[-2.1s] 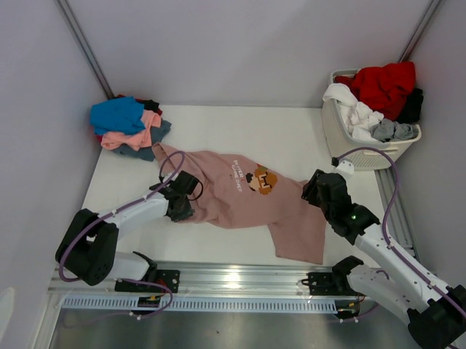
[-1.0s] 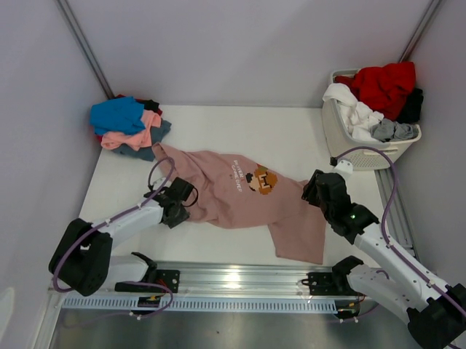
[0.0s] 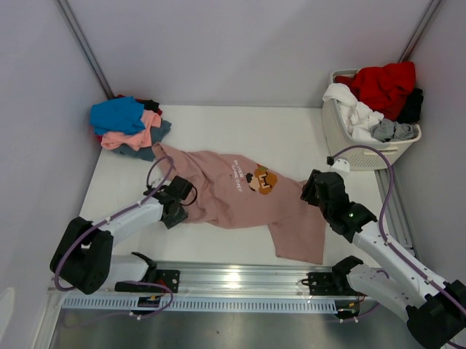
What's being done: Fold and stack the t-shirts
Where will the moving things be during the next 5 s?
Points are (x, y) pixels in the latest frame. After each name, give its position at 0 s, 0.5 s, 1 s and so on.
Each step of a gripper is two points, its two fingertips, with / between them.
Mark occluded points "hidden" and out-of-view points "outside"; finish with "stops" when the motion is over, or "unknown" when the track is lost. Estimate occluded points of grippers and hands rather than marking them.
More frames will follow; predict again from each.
dusty pink t-shirt: (246, 199) (246, 199) (246, 199) (245, 199) (241, 198) (238, 198) (238, 198) (238, 198) (239, 191) (242, 172) (246, 152)
robot's left gripper: (174, 223)/(180, 219) (171, 219)/(177, 215) (174, 214)/(177, 213) (174, 211)/(174, 211) (153, 203)/(153, 203) (150, 204)/(150, 204) (150, 204)/(150, 204) (151, 203)/(151, 203) (151, 203)/(151, 203) (128, 152)/(128, 152) (104, 114)/(104, 114)
robot's right gripper: (304, 187)/(314, 190) (303, 188)/(314, 191) (303, 186)/(313, 188) (305, 185)/(316, 188) (314, 192)/(323, 197) (312, 209)/(321, 214) (312, 214)/(320, 220) (312, 216)/(316, 220) (312, 212)/(312, 212) (344, 141)/(344, 141) (392, 105)/(392, 105)

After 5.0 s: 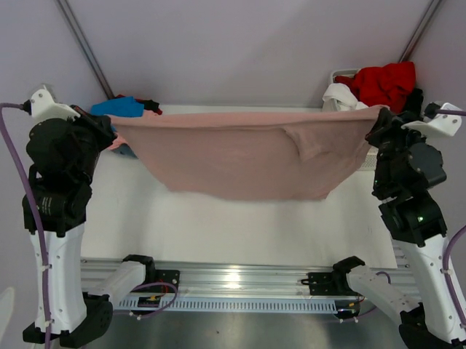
dusty pink t-shirt: (246, 151) (242, 160) (244, 159) (246, 164) (250, 175) (252, 177) (250, 163) (250, 158) (250, 159) (249, 192) (247, 191)
robot's left gripper: (105, 116)/(105, 116) (106, 116)/(106, 116) (100, 122)/(100, 122) (57, 145)/(57, 145) (119, 101)/(119, 101) (155, 125)/(155, 125) (159, 125)/(159, 125) (153, 118)/(153, 118) (97, 123)/(97, 123) (70, 110)/(70, 110) (169, 139)/(169, 139)
robot's right gripper: (388, 109)/(388, 109) (386, 101)/(386, 101) (375, 102)/(375, 102) (418, 121)/(418, 121) (355, 110)/(355, 110) (324, 115)/(324, 115) (324, 118)/(324, 118) (326, 119)/(326, 119) (417, 108)/(417, 108) (401, 119)/(401, 119) (324, 138)/(324, 138)

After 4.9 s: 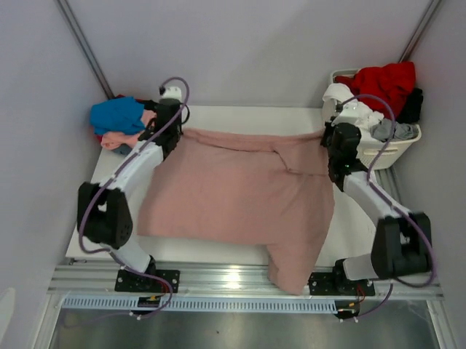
dusty pink t-shirt: (244, 196) (255, 179) (256, 177) (253, 167) (246, 152) (248, 188) (256, 196) (263, 188) stops
robot's left gripper: (168, 123)/(168, 123) (160, 126)/(160, 126) (158, 128)/(158, 128) (147, 120)/(147, 120) (82, 139)/(82, 139) (95, 130)/(95, 130) (174, 141)/(174, 141) (177, 132)/(177, 132) (175, 135)/(175, 135) (178, 148)/(178, 148) (173, 153)/(173, 153)
robot's right gripper: (330, 127)/(330, 127) (319, 133)/(319, 133) (324, 116)/(324, 116) (335, 101)/(335, 101) (434, 123)/(434, 123) (383, 114)/(383, 114) (324, 138)/(324, 138) (319, 129)/(319, 129) (323, 119)/(323, 119) (321, 121)/(321, 121) (321, 129)/(321, 129)

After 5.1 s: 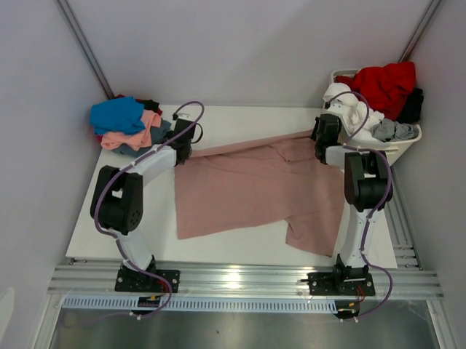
dusty pink t-shirt: (264, 189) (264, 190) (264, 190) (264, 190) (264, 190) (264, 190) (264, 190) (259, 194) (248, 200) (238, 207) (235, 208)
robot's left gripper: (172, 154)/(172, 154) (172, 163)/(172, 163) (169, 169)/(180, 169) (167, 169)/(183, 169) (193, 190)/(206, 187) (197, 203)/(210, 200) (197, 205)/(208, 201) (202, 208)/(202, 208) (196, 224)/(196, 224) (163, 228)/(163, 228) (160, 237)/(175, 227)
robot's right gripper: (321, 130)/(321, 130) (322, 130)/(322, 130) (321, 127)/(326, 128) (321, 123)/(327, 124) (312, 135)/(319, 136) (304, 151)/(312, 153) (301, 155)/(308, 157) (298, 157)/(305, 159) (294, 161)/(301, 163) (294, 163)/(301, 165) (298, 168)/(305, 170)

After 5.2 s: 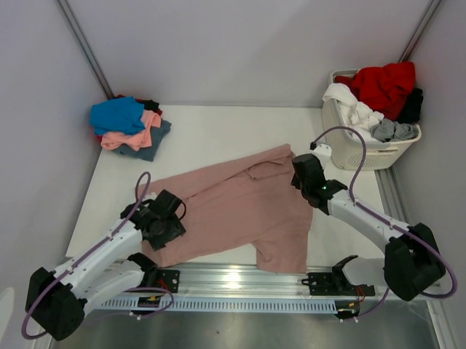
dusty pink t-shirt: (235, 209) (235, 209) (235, 209) (235, 209) (235, 209) (235, 209) (238, 205) (240, 203) (242, 202) stops
robot's left gripper: (165, 244)/(181, 235) (165, 261)/(179, 252) (164, 262)/(178, 253) (165, 262)/(179, 253) (165, 262)/(180, 253) (165, 262)/(180, 253) (165, 262)/(180, 252) (165, 262)/(180, 252) (168, 270)/(183, 264) (174, 270)/(174, 270) (174, 242)/(174, 242)
robot's right gripper: (299, 175)/(306, 178) (305, 212)/(312, 215) (301, 225)/(306, 227) (302, 230)/(307, 232) (298, 222)/(311, 226) (304, 218)/(308, 219) (307, 212)/(307, 212) (322, 192)/(322, 192) (319, 193)/(319, 193) (313, 192)/(313, 192) (318, 184)/(318, 184)

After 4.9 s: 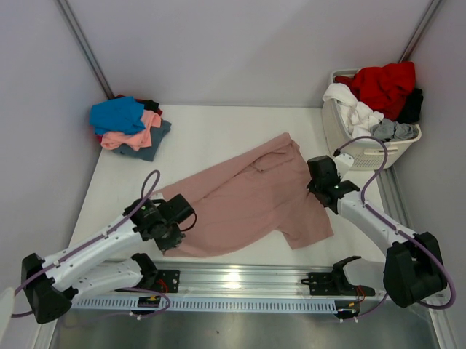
dusty pink t-shirt: (244, 200) (242, 194) (235, 190) (233, 187) (229, 186) (229, 186) (229, 186) (229, 186) (227, 186) stops
robot's left gripper: (176, 244)/(176, 244) (162, 229)/(162, 229) (159, 220)/(159, 220) (157, 217)/(157, 217) (157, 209)/(157, 209) (152, 211)/(170, 197) (162, 207)/(182, 192) (171, 210)/(193, 201) (175, 208)/(190, 203) (188, 217)/(188, 217) (218, 231)/(218, 231)
robot's right gripper: (317, 185)/(317, 185) (325, 175)/(325, 175) (316, 151)/(316, 151) (307, 140)/(307, 140) (300, 134)/(300, 134) (294, 130)/(303, 133) (293, 135)/(309, 140) (296, 159)/(309, 164) (293, 164)/(296, 165) (290, 158)/(290, 158) (279, 140)/(279, 140)

